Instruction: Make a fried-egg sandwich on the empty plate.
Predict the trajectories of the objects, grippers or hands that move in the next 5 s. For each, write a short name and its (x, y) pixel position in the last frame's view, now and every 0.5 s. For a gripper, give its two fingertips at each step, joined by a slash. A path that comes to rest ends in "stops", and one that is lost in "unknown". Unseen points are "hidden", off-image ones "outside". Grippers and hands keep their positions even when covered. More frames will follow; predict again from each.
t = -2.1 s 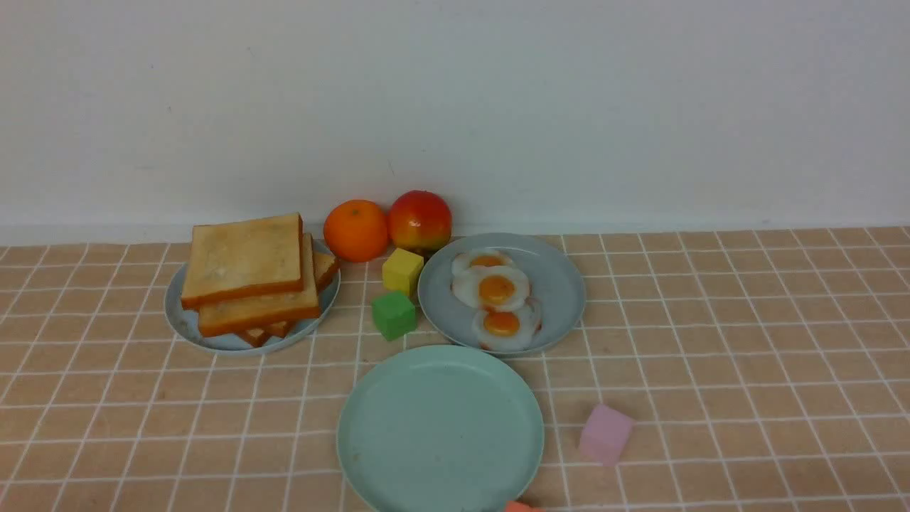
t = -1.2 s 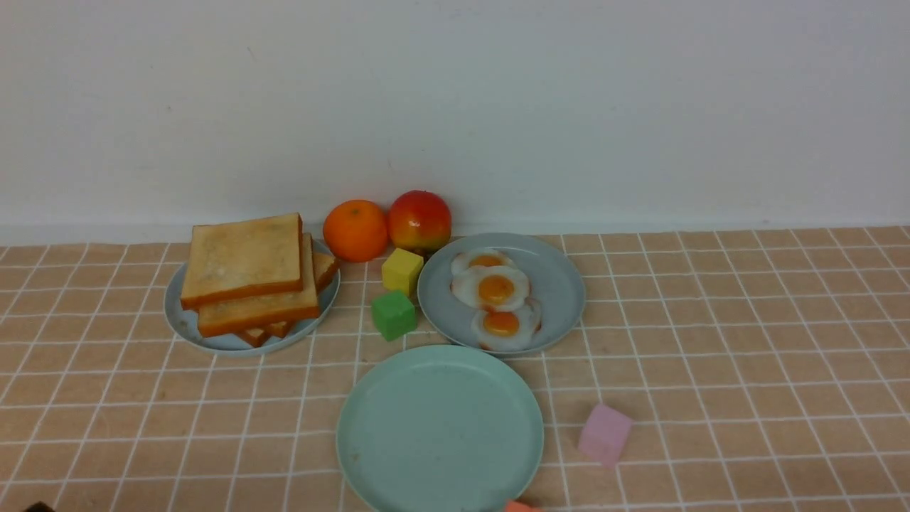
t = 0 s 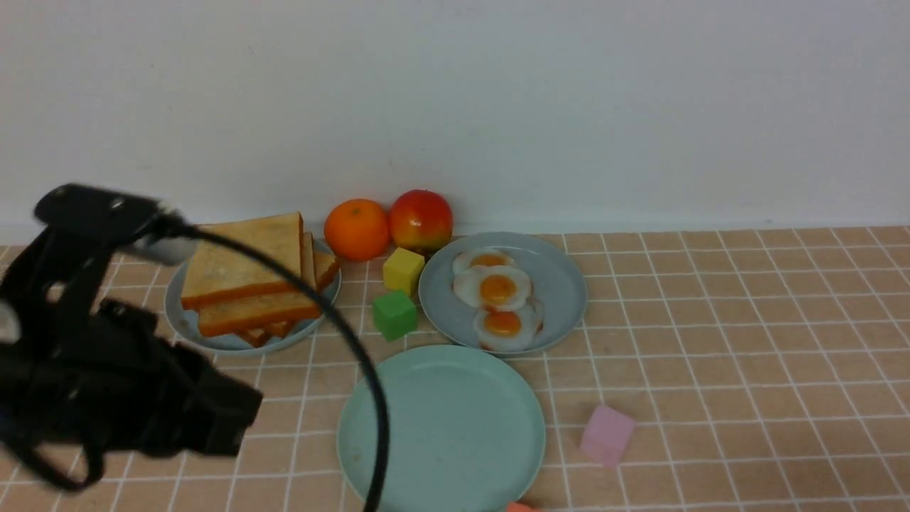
toast slice: (245, 260) (245, 260) (245, 260) (245, 260) (307, 306) (411, 382) (437, 416) (442, 435) stops
robot's left gripper: (234, 408)/(243, 412) (257, 265)/(257, 265) (242, 262)/(252, 281) (249, 271)/(264, 301) (254, 267)/(256, 269) (447, 397)/(448, 400) (469, 443)/(473, 452) (466, 421)/(486, 456) (400, 297)/(400, 297) (234, 401)/(234, 401) (228, 385)/(228, 385)
robot's right gripper: outside outside outside outside outside outside outside outside (729, 309)/(741, 308) (576, 280)/(581, 280) (525, 268)/(556, 275)

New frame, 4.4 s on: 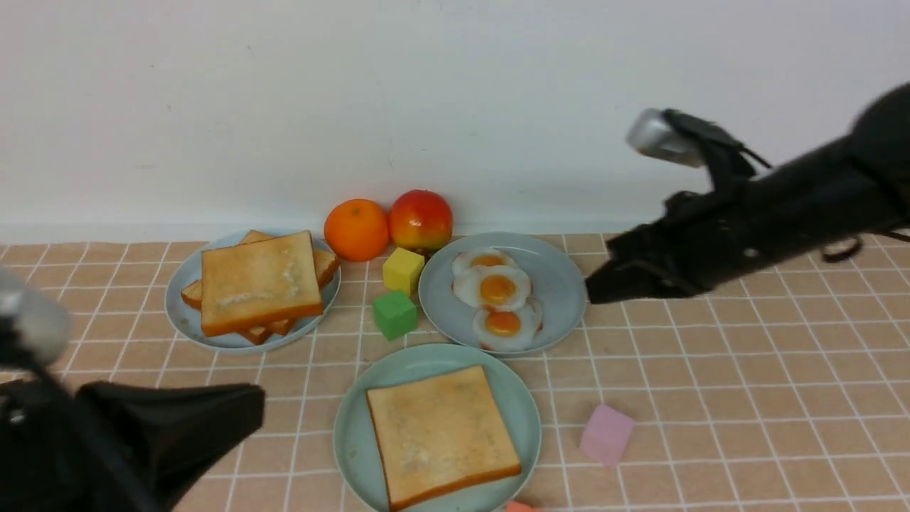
fried egg: (492, 289) (492, 289) (492, 289) (492, 289) (492, 286) (493, 281) (491, 300) (455, 380) (436, 434) stops
robot's left gripper: (255, 404)/(255, 404) (228, 386)/(228, 386) (229, 386)/(229, 386) (231, 382)/(231, 382) (231, 379)/(231, 379) (223, 370)/(223, 370) (181, 414)/(181, 415) (170, 406)/(172, 407) (179, 435)/(182, 437) (309, 438)/(309, 438) (278, 270)/(278, 270)
robot's right gripper: (591, 290)/(594, 290) (534, 266)/(562, 271) (507, 264)/(539, 275) (496, 264)/(526, 278) (497, 276)/(521, 286) (507, 259)/(513, 261) (481, 321)/(488, 323) (429, 376)/(440, 380) (469, 394)/(513, 399) (678, 321)/(679, 321) (810, 433)/(812, 431)

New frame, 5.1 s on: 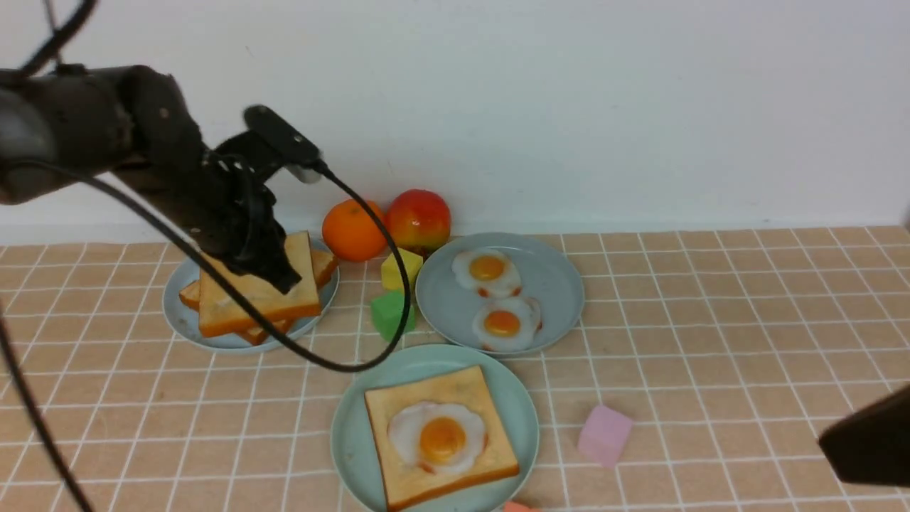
toast slice: (259, 283) (259, 282) (259, 281) (258, 280) (256, 280) (257, 282) (267, 287) (333, 322) (437, 424) stops
robot's left gripper: (281, 270)/(281, 270) (286, 260)/(301, 292) (289, 273)/(299, 308) (293, 283)/(301, 315) (284, 272)/(295, 313) (284, 286)/(291, 314) (286, 282)/(289, 290) (425, 350)/(429, 360) (489, 441)/(491, 451) (483, 449)/(485, 459) (486, 445)/(493, 478)
robot's right gripper: (831, 452)/(833, 450) (872, 465)/(875, 461) (866, 470)/(870, 463) (866, 471)/(871, 462) (865, 472)/(872, 461) (865, 473)/(872, 460) (864, 474)/(872, 460) (896, 482)/(904, 464) outside stops

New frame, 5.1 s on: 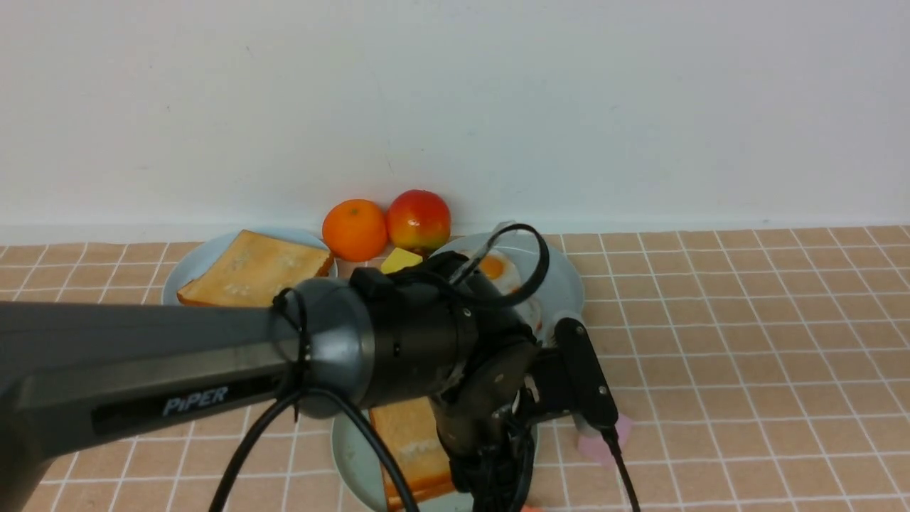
robot's left gripper: (486, 443)/(495, 480) (494, 410)/(510, 444) (368, 352)/(368, 352) (195, 507)/(195, 507) outside outside outside outside outside outside outside

